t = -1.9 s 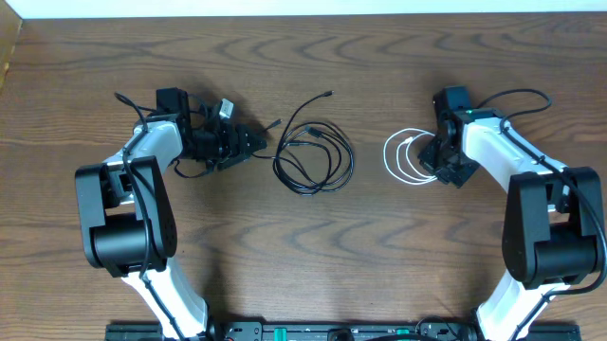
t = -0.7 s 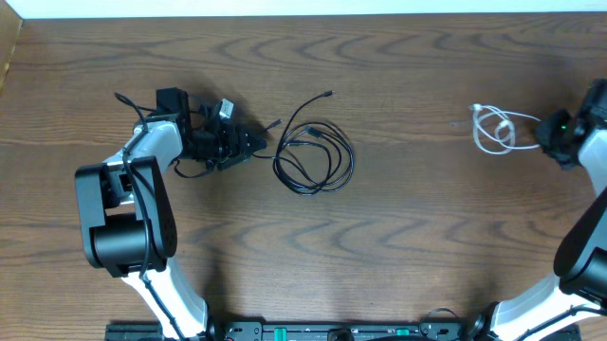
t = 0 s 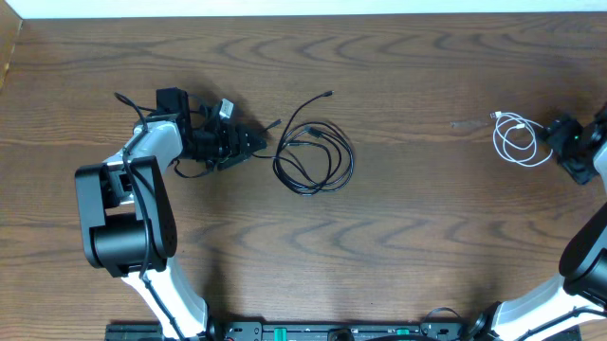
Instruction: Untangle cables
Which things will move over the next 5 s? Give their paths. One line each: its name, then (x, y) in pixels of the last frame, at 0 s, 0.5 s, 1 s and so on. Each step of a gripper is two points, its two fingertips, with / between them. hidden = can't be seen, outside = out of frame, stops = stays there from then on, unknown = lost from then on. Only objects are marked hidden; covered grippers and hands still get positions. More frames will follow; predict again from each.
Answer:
black cable: (312, 152) (312, 152) (312, 152) (312, 152) (312, 152) (312, 152) (312, 152) (308, 154) (291, 162) (275, 170) (277, 167)
black cable: (305, 157) (305, 157) (305, 157) (305, 157) (305, 157) (305, 157) (305, 157) (302, 159) (285, 165) (269, 171) (271, 169)
robot's left gripper: (249, 153)/(264, 144) (249, 153)/(264, 144) (249, 152)/(264, 144) (249, 152)/(264, 143) (249, 152)/(264, 143) (245, 154)/(261, 144) (255, 153)/(266, 145) (258, 151)/(262, 148) (243, 158)/(247, 155) (226, 158)/(227, 157) (242, 140)/(242, 139)
robot's right gripper: (542, 132)/(570, 164) (473, 119)/(508, 132) (433, 120)/(469, 125) (382, 121)/(417, 118) (348, 135)/(382, 128) (330, 131)/(364, 126) (322, 137)/(349, 131) (331, 145)/(335, 144) (307, 155)/(307, 155) (291, 162)/(291, 162) (310, 147)/(310, 147)

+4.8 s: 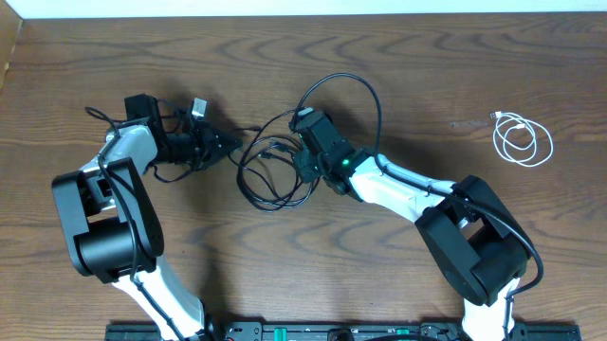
black cable: (276, 168) (278, 166) (281, 165) (280, 165) (280, 165) (282, 163) (285, 159) (286, 157) (293, 149) (297, 146) (297, 146)
black cable: (270, 170) (272, 168) (274, 167) (275, 167) (275, 166) (278, 163) (281, 159) (283, 157) (289, 148) (292, 144) (292, 142)
robot's left gripper: (239, 144)/(239, 143) (242, 140)/(243, 139) (234, 147)/(235, 146) (241, 148)/(241, 147) (236, 152)/(246, 142) (234, 154)/(249, 139) (232, 157)/(252, 136) (232, 156)/(252, 136) (236, 152)/(247, 141) (238, 152)/(248, 142) (261, 160)/(275, 152)
robot's right gripper: (302, 153)/(302, 153) (301, 146)/(318, 138) (275, 165)/(294, 149) (265, 189)/(280, 173) (270, 181)/(270, 181) (280, 170)/(280, 170) (283, 167)/(283, 167) (287, 162)/(287, 162) (298, 145)/(298, 145) (276, 139)/(276, 139) (279, 133)/(279, 133)

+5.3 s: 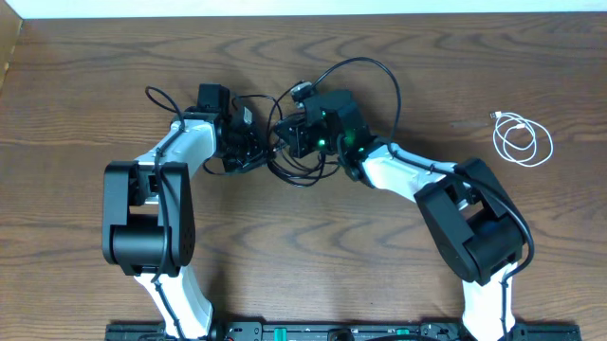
black cable: (298, 145) (285, 142) (267, 138) (260, 139) (257, 139) (257, 139) (257, 139) (257, 139) (257, 139) (264, 139) (270, 139)
black cable: (293, 140) (285, 128) (280, 131) (287, 134) (282, 142) (280, 150) (285, 158) (288, 167) (281, 182) (283, 186) (285, 187)
robot's left gripper: (266, 160)/(272, 156) (255, 159)/(256, 158) (239, 159)/(240, 158) (228, 159)/(229, 158) (228, 159)/(229, 158) (228, 159)/(229, 158) (228, 159)/(229, 158) (228, 159)/(229, 158) (228, 159)/(229, 158) (235, 153)/(236, 152) (241, 152)/(242, 152)
robot's right gripper: (276, 128)/(276, 128) (285, 92)/(285, 92) (298, 71)/(298, 71) (318, 82)/(318, 82) (314, 122)/(314, 122) (275, 166)/(297, 158) (304, 208)/(338, 197) (362, 196)/(403, 183) (327, 142)/(367, 132) (306, 128)/(320, 121) (281, 145)/(298, 128)

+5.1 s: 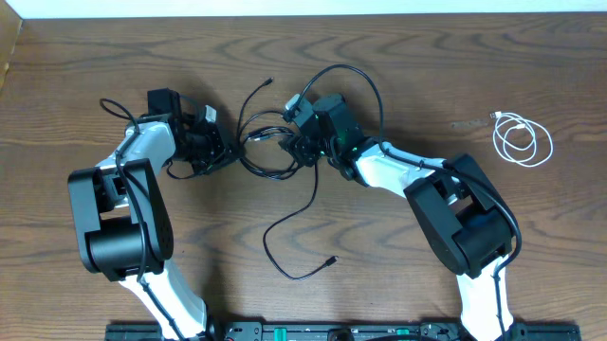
black cable: (269, 139) (287, 143) (287, 144) (287, 144) (286, 146) (280, 152) (280, 153) (273, 152) stops
black cable: (285, 187) (292, 191) (292, 192) (292, 192) (289, 195) (276, 210) (270, 210) stops
robot's left gripper: (240, 154)/(241, 153) (259, 154)/(260, 153) (259, 153)/(260, 153) (258, 153)/(259, 153) (258, 153)/(259, 153) (251, 154)/(252, 154) (248, 155)/(249, 155) (241, 156)/(242, 155) stops
robot's right gripper: (280, 142)/(296, 125) (276, 143)/(290, 125) (283, 141)/(288, 132) (287, 145)/(294, 128) (297, 140)/(297, 140) (285, 156)/(285, 156) (285, 149)/(285, 149) (297, 141)/(297, 141) (304, 136)/(304, 136) (307, 143)/(307, 143) (309, 140)/(324, 132)

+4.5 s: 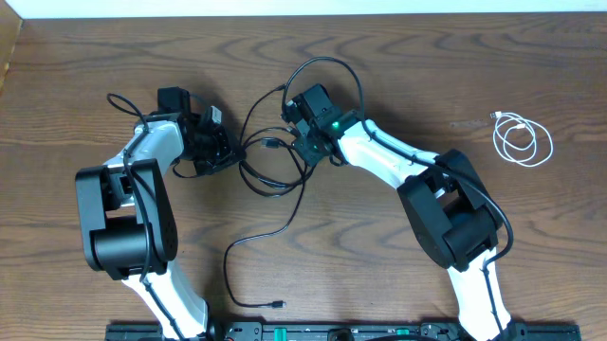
black cable: (273, 152) (273, 151) (273, 151) (273, 151) (273, 151) (273, 151) (273, 150) (274, 148) (277, 142) (279, 142) (287, 139)
black cable: (267, 207) (267, 206) (267, 206) (267, 206) (267, 206) (267, 206) (267, 206) (268, 205) (269, 202) (271, 201) (278, 197)
robot's left gripper: (241, 156)/(242, 155) (241, 156)/(242, 155) (241, 156)/(242, 155) (241, 156)/(242, 155) (241, 156)/(242, 155) (241, 156)/(242, 155) (241, 156)/(242, 155) (241, 156)/(242, 155) (241, 156)/(242, 155) (242, 156)/(243, 155) (258, 142)/(259, 141)
robot's right gripper: (307, 143)/(307, 143) (309, 140)/(324, 132) (299, 141)/(315, 132) (289, 148)/(299, 139) (294, 147)/(300, 142) (298, 150)/(303, 146) (295, 150)/(295, 150) (292, 140)/(292, 140) (318, 125)/(318, 125) (316, 138)/(321, 136) (296, 142)/(317, 129)

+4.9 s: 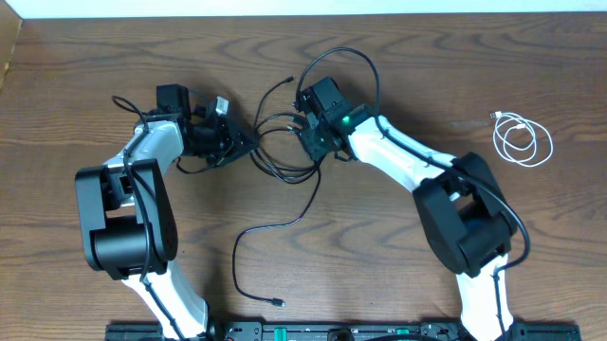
black cable: (286, 139) (287, 139) (287, 139) (287, 139) (287, 139) (287, 139) (286, 140) (285, 141) (282, 144) (266, 146) (266, 147)
black cable: (278, 197) (278, 197) (278, 197) (278, 197) (278, 197) (278, 197) (277, 198) (277, 198) (264, 207) (245, 218) (243, 220)
robot's left gripper: (256, 144)/(257, 143) (260, 141)/(260, 140) (260, 141)/(261, 140) (260, 141)/(261, 140) (260, 141)/(261, 140) (260, 141)/(261, 140) (252, 145)/(255, 142) (236, 155)/(256, 140) stops
robot's right gripper: (303, 143)/(322, 133) (284, 149)/(294, 139) (289, 160)/(299, 149) (285, 166)/(296, 153) (284, 170)/(296, 156) (282, 170)/(295, 155) (280, 167)/(290, 154) (303, 151)/(311, 147) (298, 168)/(298, 168) (261, 177)/(261, 177) (266, 164)/(283, 152)

